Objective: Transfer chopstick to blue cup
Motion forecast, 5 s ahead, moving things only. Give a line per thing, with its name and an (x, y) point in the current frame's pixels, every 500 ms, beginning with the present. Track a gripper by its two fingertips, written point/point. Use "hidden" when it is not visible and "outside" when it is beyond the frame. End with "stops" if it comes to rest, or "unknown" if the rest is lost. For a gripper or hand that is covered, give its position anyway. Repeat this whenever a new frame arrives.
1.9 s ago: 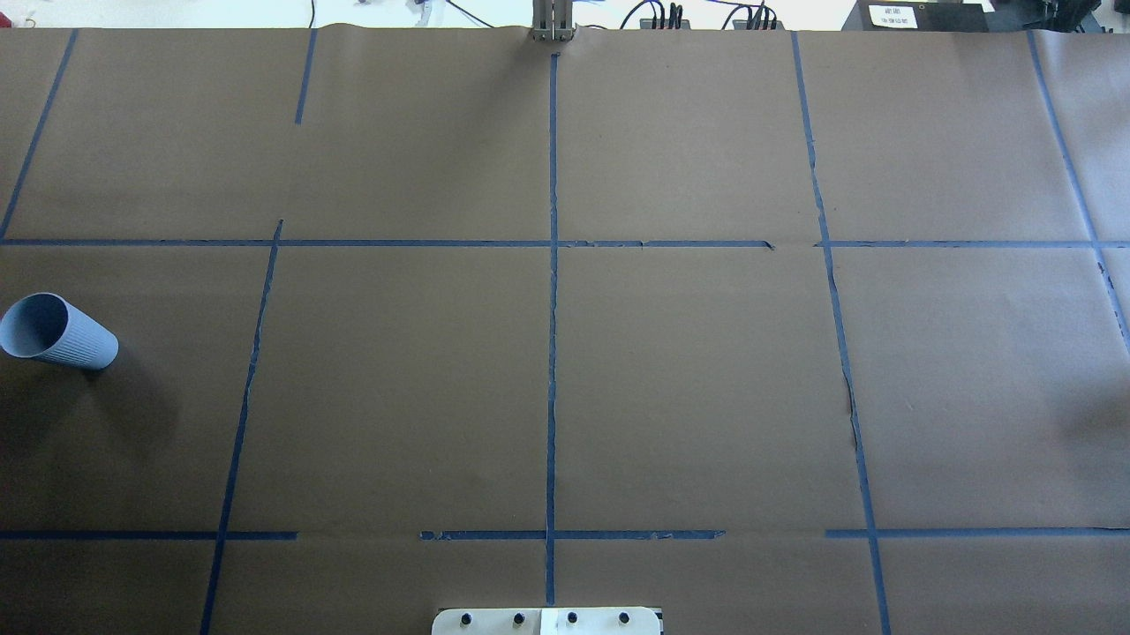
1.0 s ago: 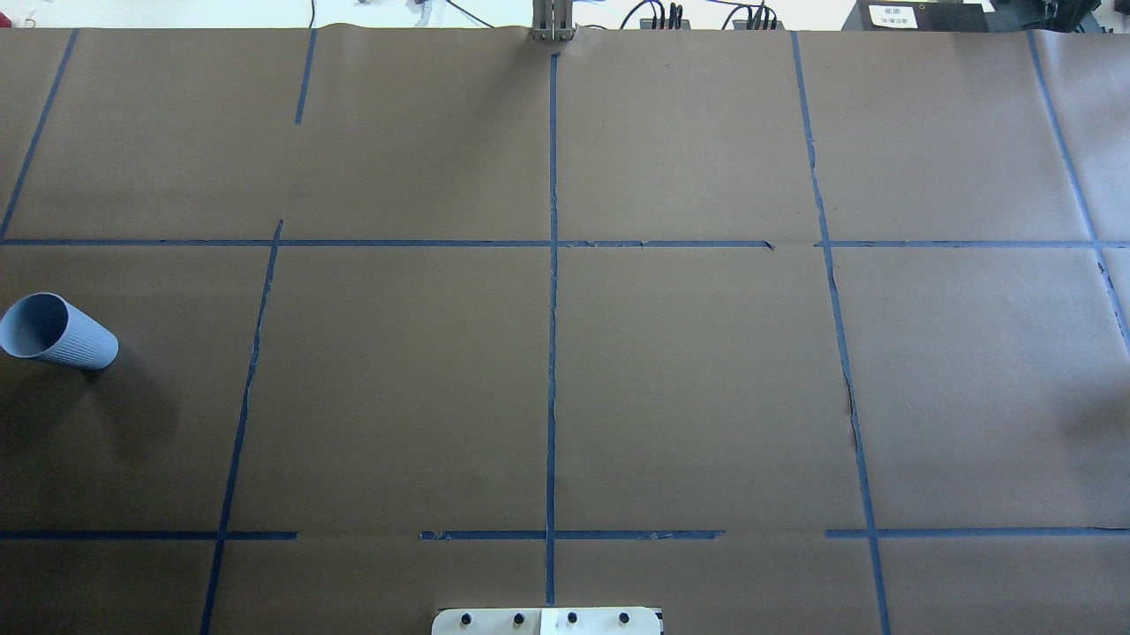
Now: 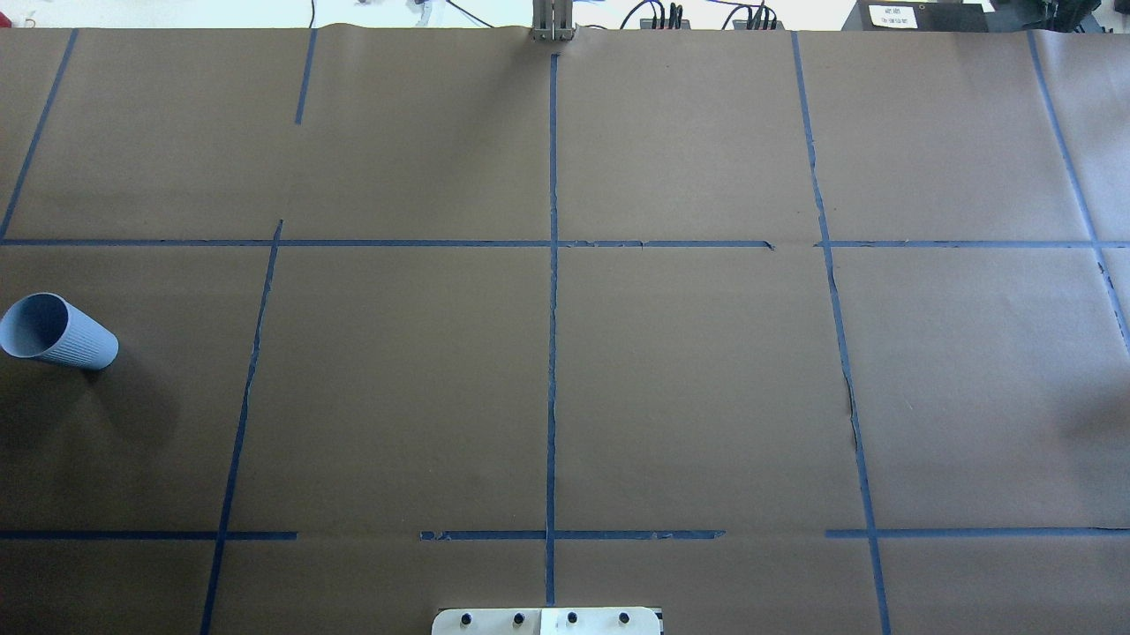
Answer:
blue ribbed cup: (60, 333) (60, 333) (60, 333) (63, 332) (209, 292) (435, 335) (526, 353) (548, 356) stops
robot's left gripper: outside outside outside/(37, 337) (21, 333)/(42, 336) (166, 296)/(169, 295) (426, 344)/(430, 343) (505, 364)/(508, 363) (515, 364)/(518, 364) (518, 371)/(541, 367) (496, 354)/(563, 341) (487, 320)/(556, 304)

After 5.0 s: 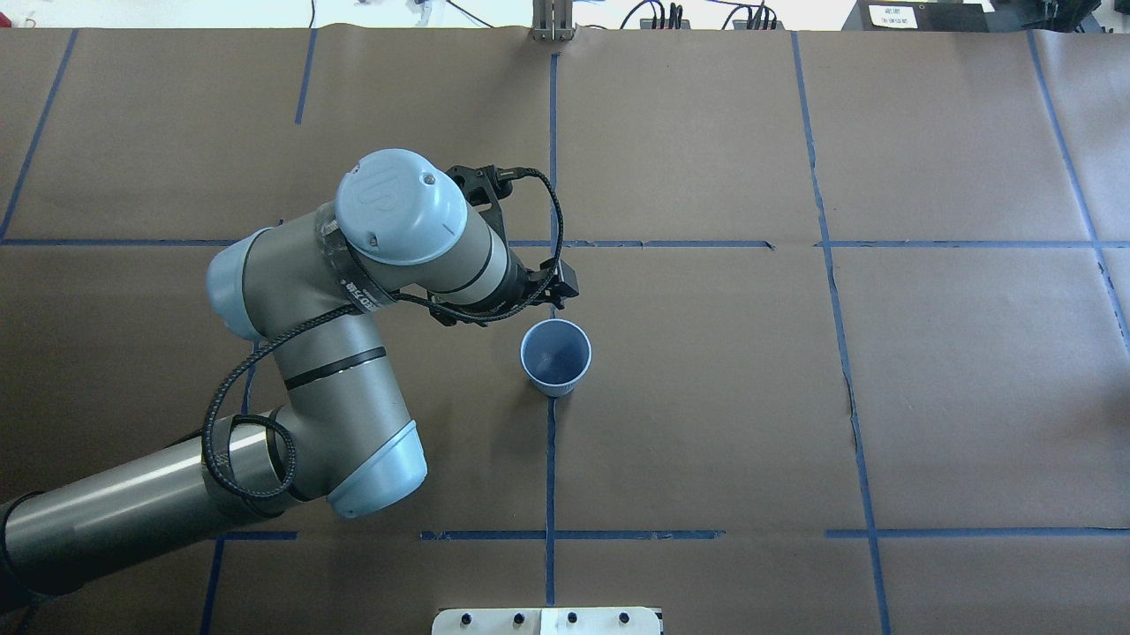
pink chopstick: hidden hidden hidden hidden hidden hidden hidden hidden hidden (1125, 173) (1006, 192)
robot's left gripper: (487, 320)/(557, 304) (459, 302)/(529, 284) (446, 306)/(515, 286) (440, 307)/(507, 288) (439, 305)/(506, 285) (438, 304)/(506, 284) (442, 305)/(509, 282) (443, 305)/(509, 281) (443, 306)/(509, 282) (421, 279)/(487, 257) (368, 236)/(433, 218)

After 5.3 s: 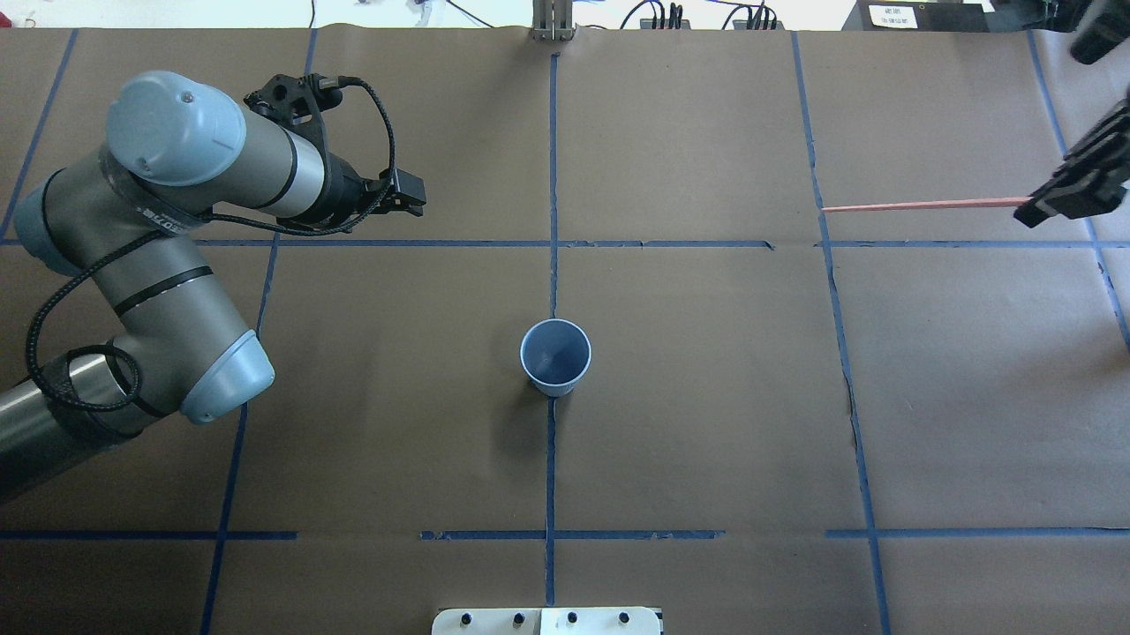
pink chopstick: (930, 205) (760, 245) (663, 298) (598, 333) (578, 347) (581, 355) (583, 363) stops
robot's left gripper: (351, 224)/(416, 208) (298, 197)/(364, 187) (271, 199)/(336, 192) (269, 203)/(334, 196) (269, 204)/(334, 197) (272, 201)/(337, 194) (250, 198)/(316, 193) (107, 176)/(174, 186) outside outside outside
robot's right gripper: (1022, 220)/(1024, 215) (817, 272)/(822, 268) (700, 342)/(706, 337) (665, 369)/(671, 363) (627, 378)/(632, 373) (608, 395)/(646, 360) (662, 348)/(722, 301) (911, 229)/(987, 207) outside outside outside

